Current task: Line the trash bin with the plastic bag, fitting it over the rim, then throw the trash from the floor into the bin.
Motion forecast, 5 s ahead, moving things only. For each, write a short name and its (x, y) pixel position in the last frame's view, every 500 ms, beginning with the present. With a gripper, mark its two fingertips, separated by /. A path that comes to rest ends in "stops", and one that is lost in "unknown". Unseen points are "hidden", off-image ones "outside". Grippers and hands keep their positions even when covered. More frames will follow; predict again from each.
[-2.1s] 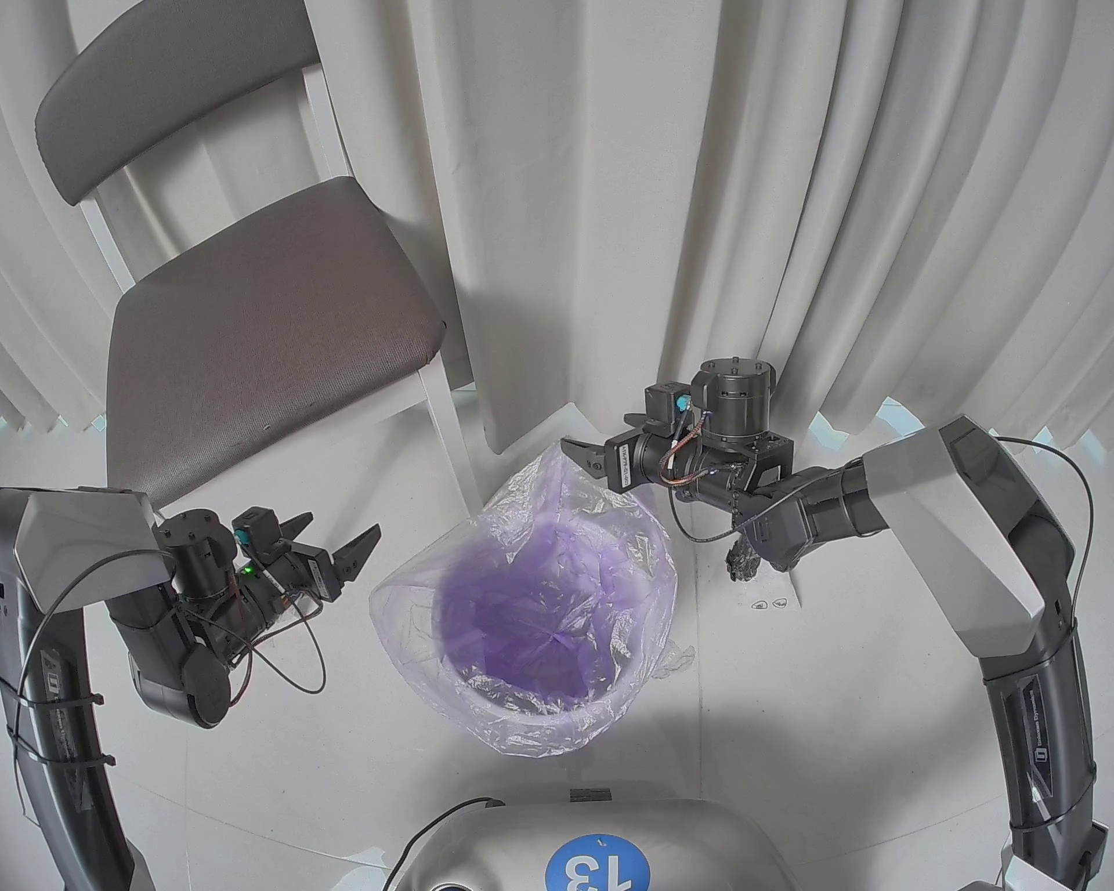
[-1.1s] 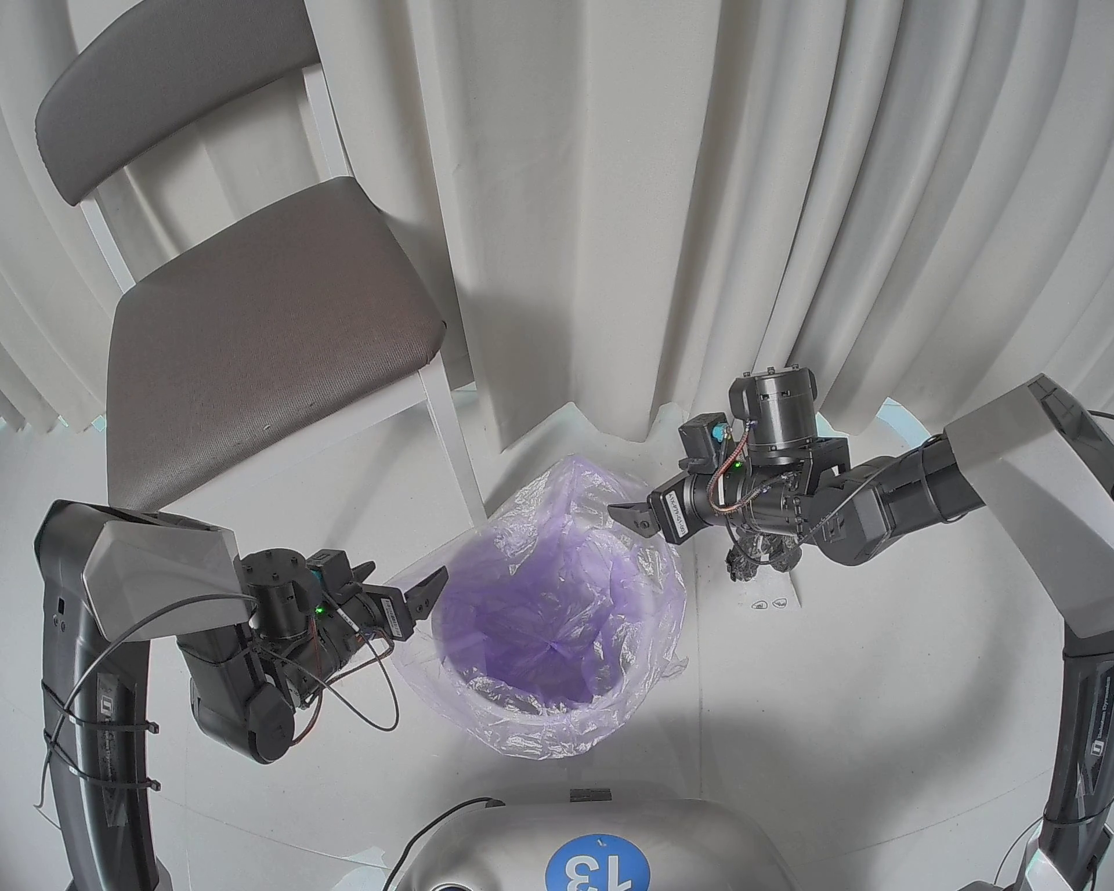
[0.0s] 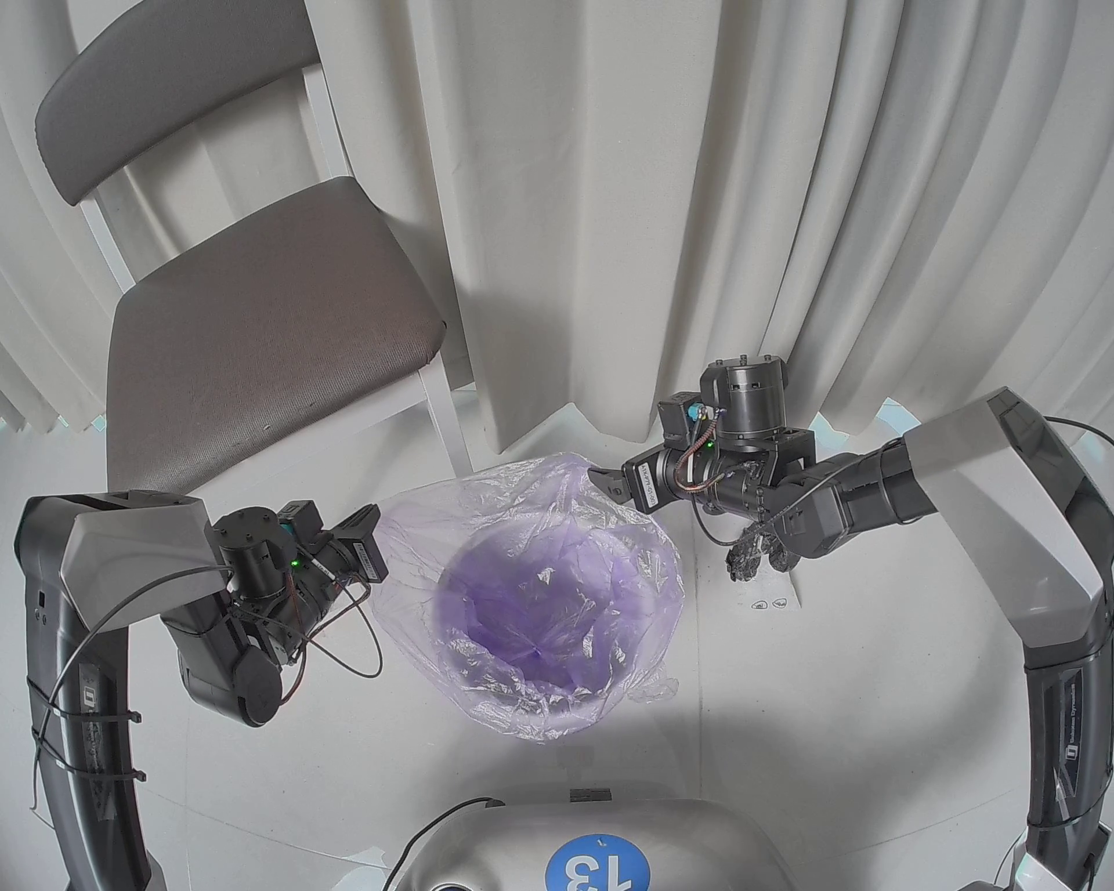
translucent purple plastic bag: (534, 595) (534, 597) (538, 602) (538, 609) (534, 611) (534, 611) (535, 611) (538, 612) (540, 618) stops
robot's left gripper: (376, 514)/(379, 514) (387, 526)/(390, 526) (388, 537)/(391, 537) (358, 533)/(408, 539) (325, 505)/(397, 522) (327, 517)/(405, 540) (360, 560)/(433, 585) (355, 540)/(426, 559) (361, 532)/(430, 545) (387, 523)/(454, 529) (389, 554)/(456, 561)
robot's right gripper: (590, 469)/(663, 436) (592, 476)/(662, 445) (610, 484)/(680, 454) (609, 497)/(683, 462) (627, 505)/(703, 469) (618, 516)/(696, 479) (628, 550)/(701, 505) (657, 545)/(726, 509) (658, 547)/(726, 513) (649, 528)/(717, 501) (657, 569)/(723, 540)

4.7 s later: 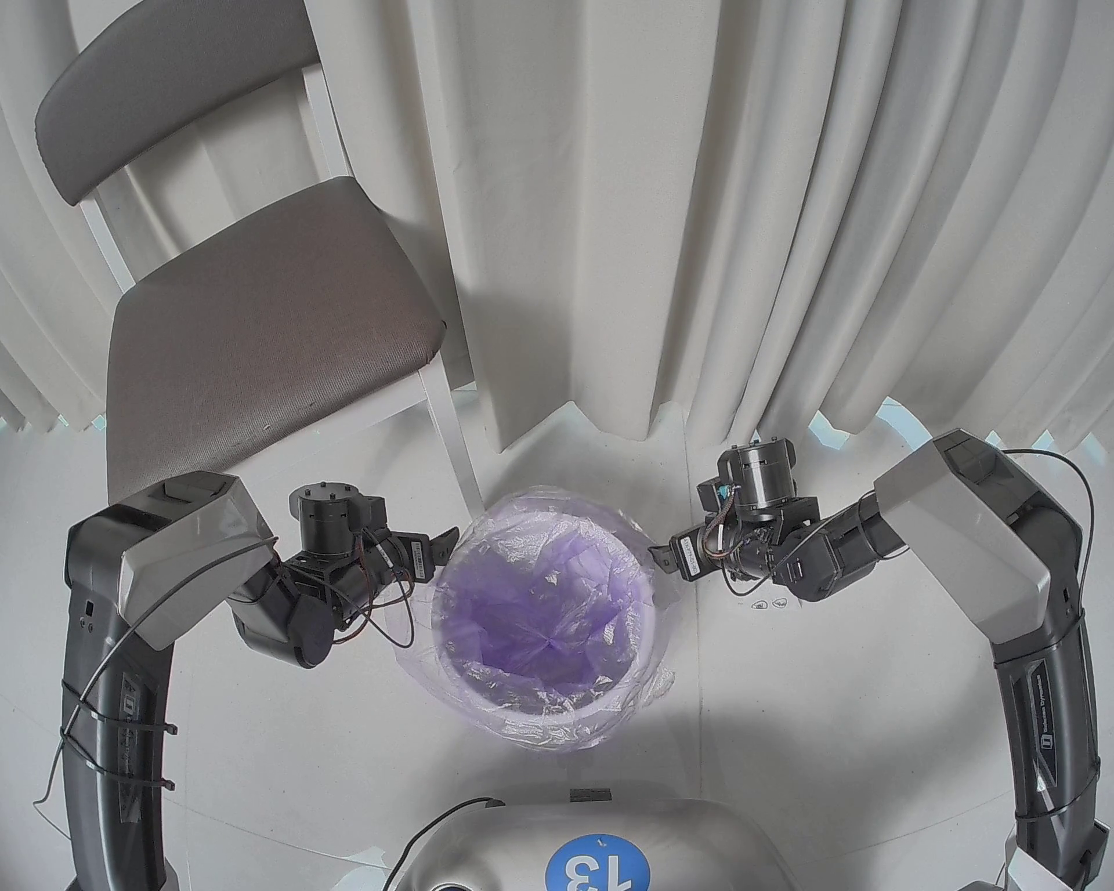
robot's left gripper: (389, 533)/(456, 540) (385, 560)/(451, 567) (351, 553)/(419, 558) (342, 619)/(410, 639) (356, 642)/(420, 661) (385, 616)/(446, 630) (381, 604)/(443, 618) (357, 628)/(422, 645) (338, 637)/(406, 657) (328, 621)/(397, 651) (312, 617)/(378, 649)
robot's right gripper: (653, 553)/(720, 524) (658, 577)/(723, 548) (678, 561)/(746, 529) (713, 636)/(781, 588) (659, 665)/(727, 623) (630, 629)/(696, 595) (646, 619)/(709, 588) (687, 608)/(753, 571) (729, 580)/(801, 540) (676, 641)/(747, 589) (603, 734)/(663, 672)

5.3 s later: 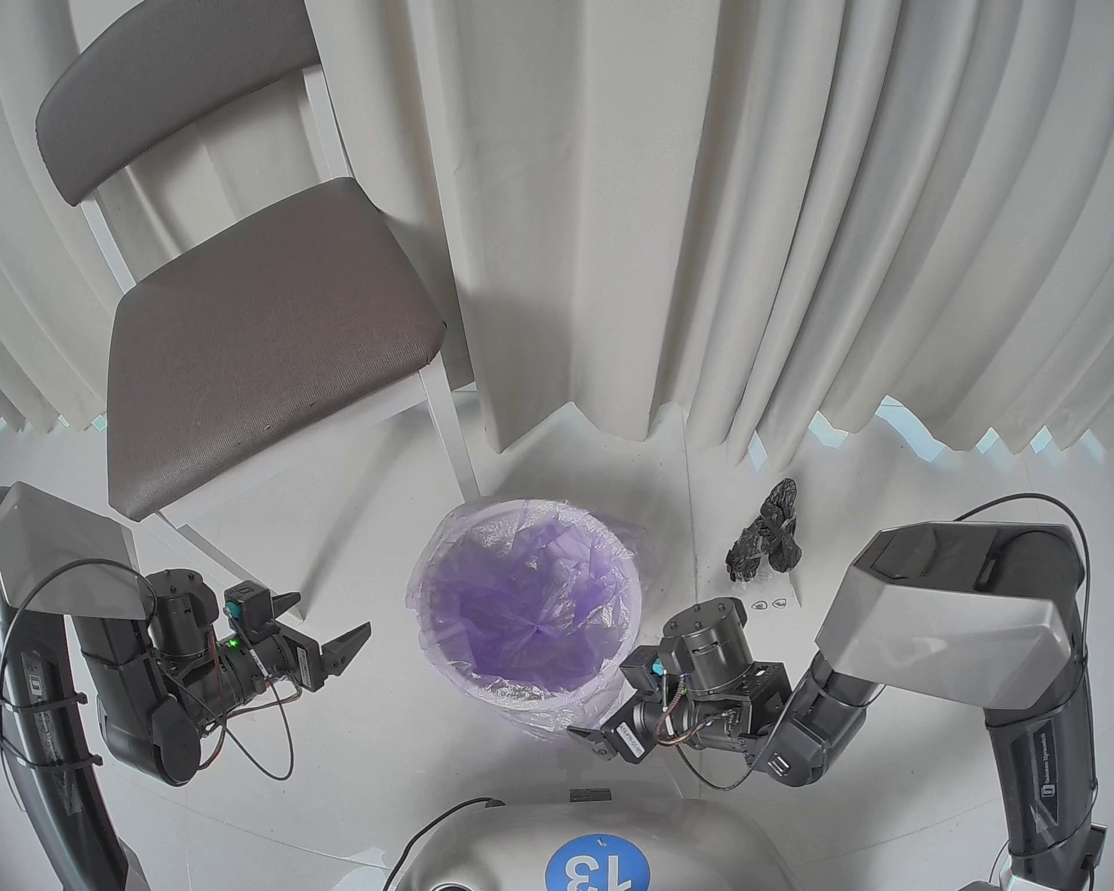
robot's left gripper: (302, 602)/(369, 634) (303, 601)/(370, 634) (304, 602)/(371, 634) (307, 605)/(374, 637) (309, 608)/(375, 640) (311, 611)/(377, 643) (311, 611)/(377, 644) (305, 603)/(372, 635) (308, 604)/(374, 637) (321, 619)/(386, 649) (373, 622)/(438, 648)
robot's right gripper: (566, 727)/(627, 670) (566, 714)/(603, 680) (620, 677)/(623, 675) (619, 658)/(621, 656) (639, 629)/(642, 627) (641, 635)/(648, 630) (642, 665)/(697, 621) (631, 621)/(689, 577) (617, 637)/(673, 594) (660, 662)/(717, 614) (778, 567)/(839, 527)

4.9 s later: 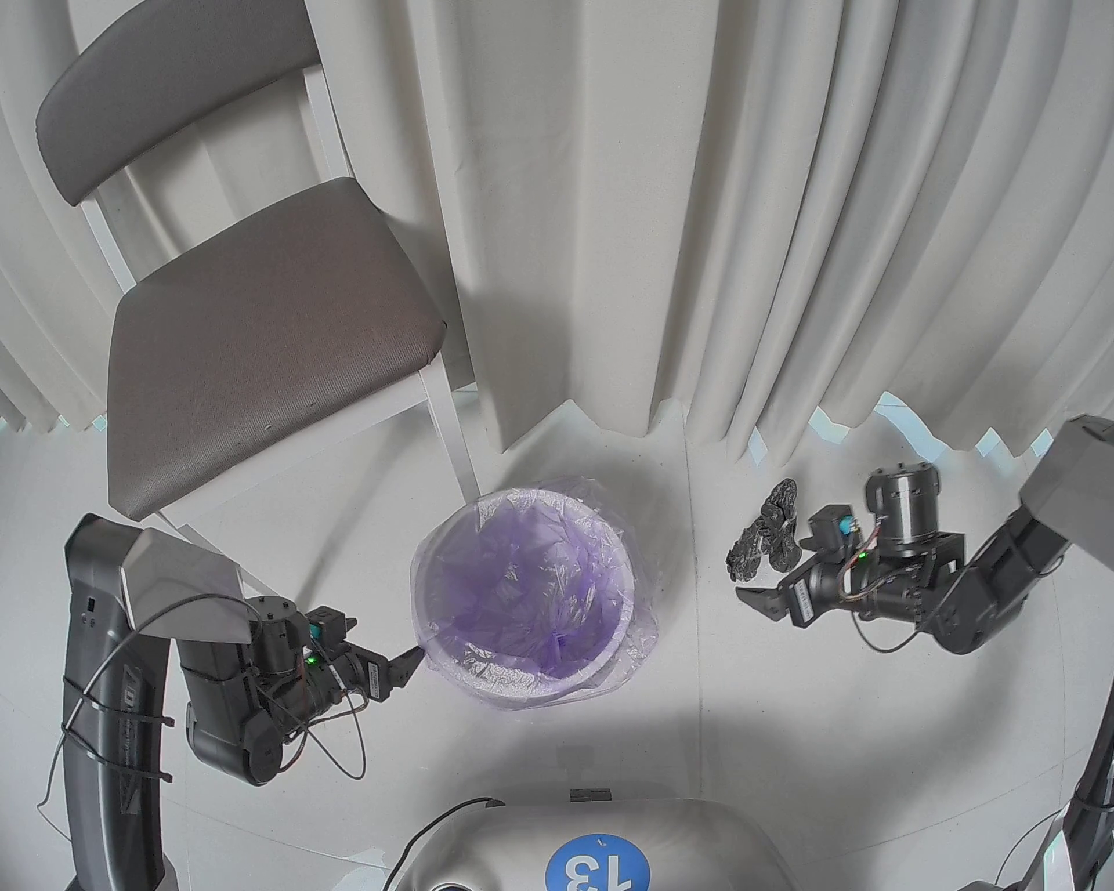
robot's left gripper: (364, 627)/(429, 653) (377, 622)/(441, 648) (323, 631)/(394, 662) (293, 550)/(382, 600) (241, 467)/(338, 523) (132, 288)/(223, 315) (104, 256)/(193, 289) (67, 226)/(152, 251) (63, 245)/(149, 276) (67, 240)/(154, 273) (80, 232)/(168, 270)
robot's right gripper: (754, 581)/(815, 539) (835, 560)/(898, 518) (888, 576)/(954, 537) (964, 587)/(1028, 568) (1019, 445)/(1082, 431) (1027, 333)/(1093, 301) (917, 413)/(991, 366) (826, 502)/(897, 452) (760, 535)/(827, 501) (731, 529)/(795, 511) (750, 500)/(812, 490)

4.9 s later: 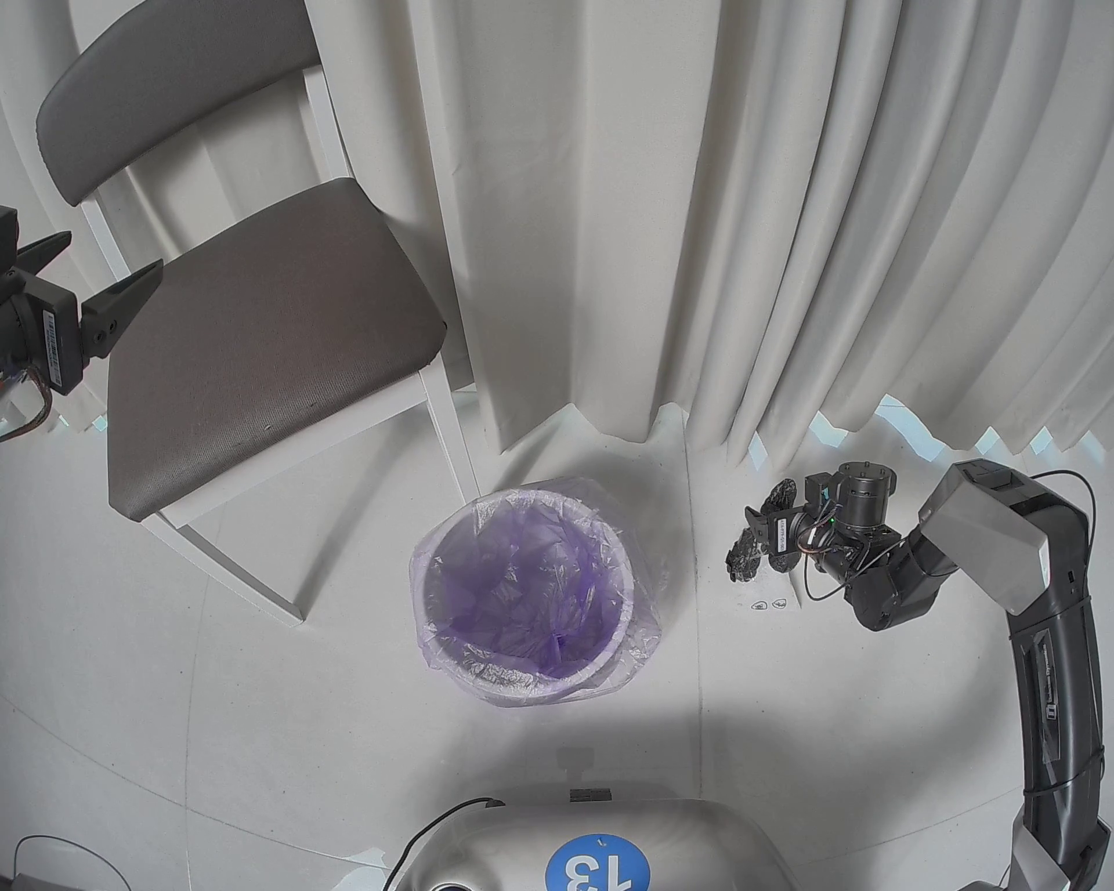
crumpled black plastic: (766, 536) (766, 536) (765, 536) (770, 535) (771, 538) (765, 533) (761, 546) (762, 544) (749, 484) (675, 427) (564, 452)
white printed paper packet: (768, 586) (768, 586) (768, 586) (769, 586) (771, 581) (761, 577) (755, 591) (753, 592) (743, 547) (672, 509) (565, 540)
robot's left gripper: (76, 239)/(163, 275) (95, 233)/(185, 276) (101, 244)/(191, 292) (102, 239)/(192, 287) (98, 252)/(189, 302) (72, 289)/(158, 334) (97, 416)/(181, 471) (136, 456)/(218, 511) (174, 520)/(258, 564) (153, 511)/(235, 538) (146, 506)/(227, 533)
robot's right gripper: (749, 504)/(811, 492) (745, 523)/(806, 514) (740, 538)/(799, 528) (763, 533)/(776, 531) (763, 529)/(767, 528) (758, 525)/(762, 524) (756, 527)/(760, 527) (763, 533)/(767, 533) (757, 473)/(761, 473) (668, 408)/(674, 406) (527, 467)/(534, 464)

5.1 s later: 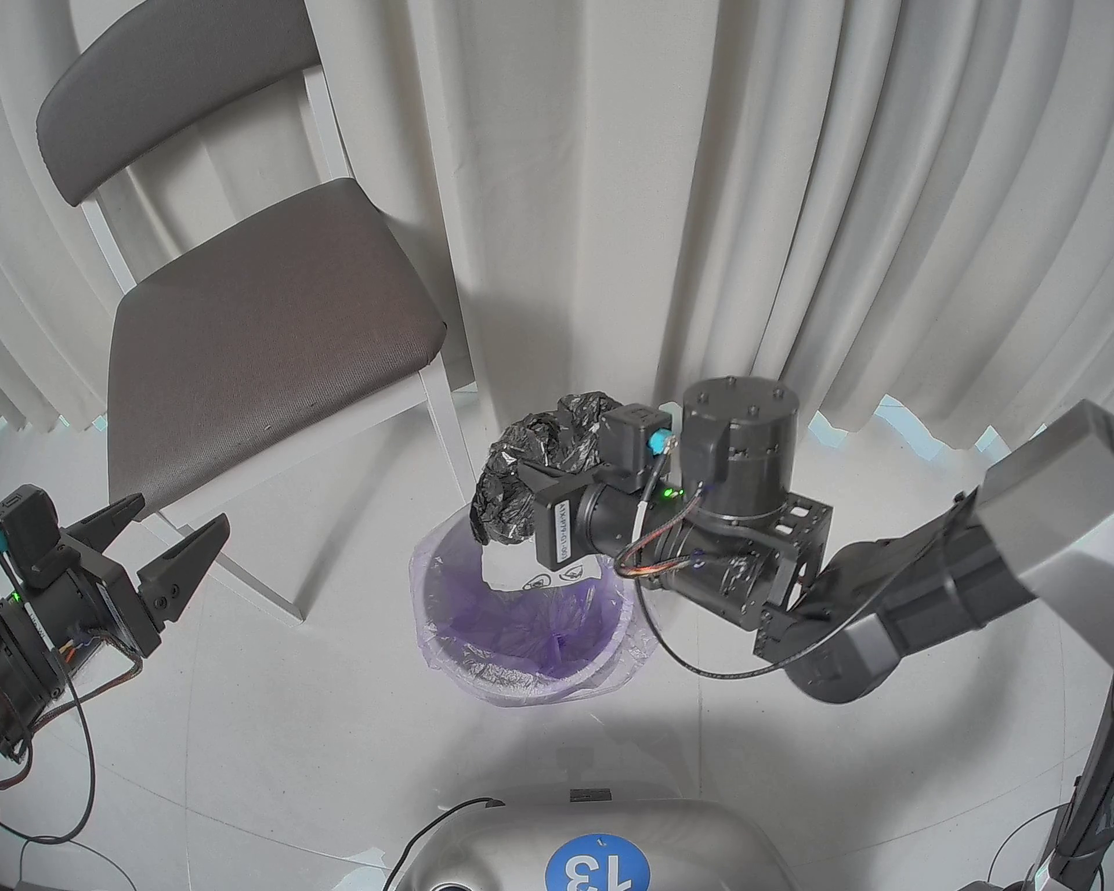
crumpled black plastic: (540, 461) (493, 536) (519, 539) (506, 565) (492, 583) (500, 573) (502, 580) (474, 621) (464, 633) (466, 628) (468, 623)
white printed paper packet: (541, 550) (489, 607) (520, 599) (510, 620) (498, 635) (506, 627) (514, 629) (502, 656) (500, 663) (502, 657) (505, 653)
robot's right gripper: (511, 472)/(517, 469) (472, 540)/(478, 537) (498, 543)/(504, 539) (484, 591)/(490, 587) (460, 605)/(465, 599) (482, 577)/(488, 572) (469, 610)/(475, 604) (445, 646)/(450, 640) (437, 666)/(441, 660) (434, 680)/(439, 674) (453, 608)/(459, 602)

